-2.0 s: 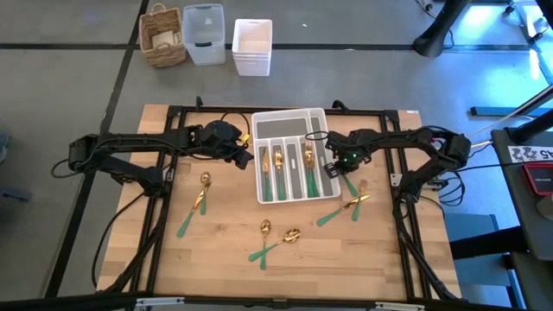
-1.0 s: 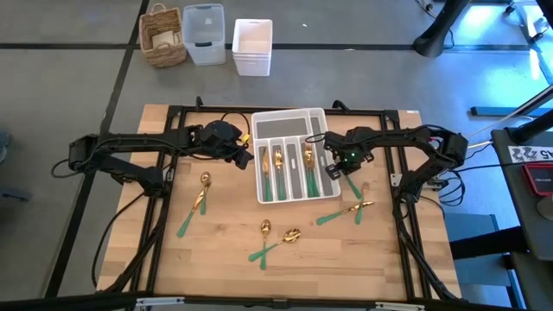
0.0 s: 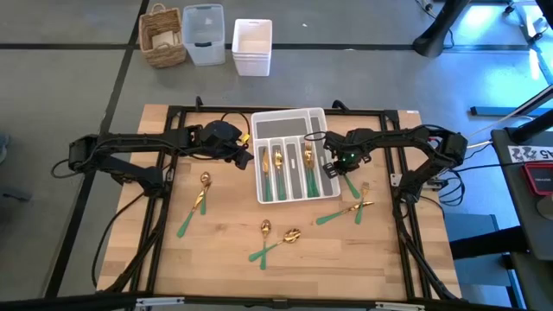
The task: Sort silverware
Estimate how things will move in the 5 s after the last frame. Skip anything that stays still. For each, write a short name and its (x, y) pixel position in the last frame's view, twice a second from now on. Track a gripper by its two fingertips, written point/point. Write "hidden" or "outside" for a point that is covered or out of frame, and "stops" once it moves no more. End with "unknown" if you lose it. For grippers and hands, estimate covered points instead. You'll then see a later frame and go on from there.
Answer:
green-handled gold spoon: (205, 192) (205, 192) (205, 192) (205, 192) (205, 192) (205, 192) (205, 192) (205, 192) (204, 192) (207, 190) (216, 187)
robot's left gripper: (251, 155)/(253, 157) (251, 155)/(253, 157) (251, 155)/(253, 157) (248, 151)/(250, 152) (216, 178)/(218, 180) (198, 184)/(202, 184) (204, 186)/(208, 186) (203, 183)/(207, 183) (202, 184)/(206, 185) (204, 185)/(204, 185) (218, 182)/(218, 182)
robot's right gripper: (340, 175)/(344, 174) (342, 175)/(342, 175) (343, 174)/(343, 174) (346, 173)/(346, 172) (340, 164)/(340, 164) (333, 154)/(333, 154) stops

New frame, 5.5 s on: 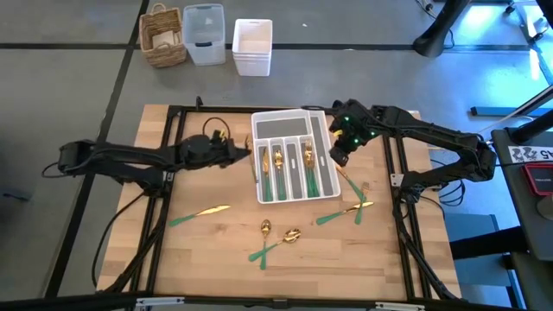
green-handled gold spoon: (251, 159) (280, 162) (284, 163) (285, 163) (276, 162) (272, 169) stops
robot's left gripper: (252, 152)/(252, 152) (280, 155)/(280, 155) (285, 164)/(285, 164) (289, 158)/(289, 157) (274, 156)/(274, 156) (272, 167)/(272, 167) (271, 167)/(274, 166) (279, 168)/(281, 169) (269, 221)/(271, 221) (257, 231)/(260, 230) (262, 240)/(266, 239)

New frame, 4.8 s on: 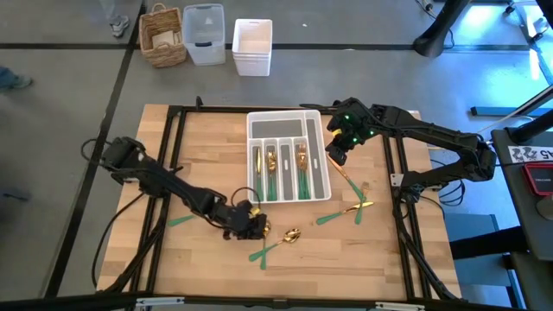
green-handled gold spoon: (264, 243) (264, 243) (261, 240) (257, 238) (259, 237) (272, 211) (273, 184) (270, 171) stops
robot's left gripper: (261, 238)/(264, 237) (260, 238)/(264, 237) (260, 236)/(264, 236) (255, 230)/(259, 230) (257, 230)/(258, 230) (274, 212)/(274, 212) (274, 160)/(275, 160) (270, 170)/(270, 170) (271, 171)/(272, 171) (271, 174)/(272, 174) (269, 175)/(272, 176)

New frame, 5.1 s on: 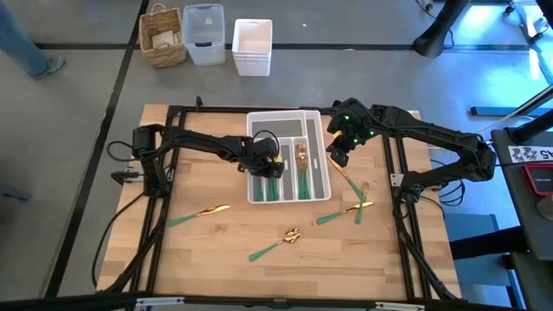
robot's left gripper: (269, 175)/(273, 176) (269, 181)/(273, 182) (210, 205)/(213, 209) (200, 198)/(202, 203) (188, 202)/(191, 207) (195, 210)/(196, 214) (196, 209)/(198, 213) (197, 213)/(199, 218) (196, 211)/(198, 216) (198, 211)/(199, 212) (203, 208)/(204, 209)

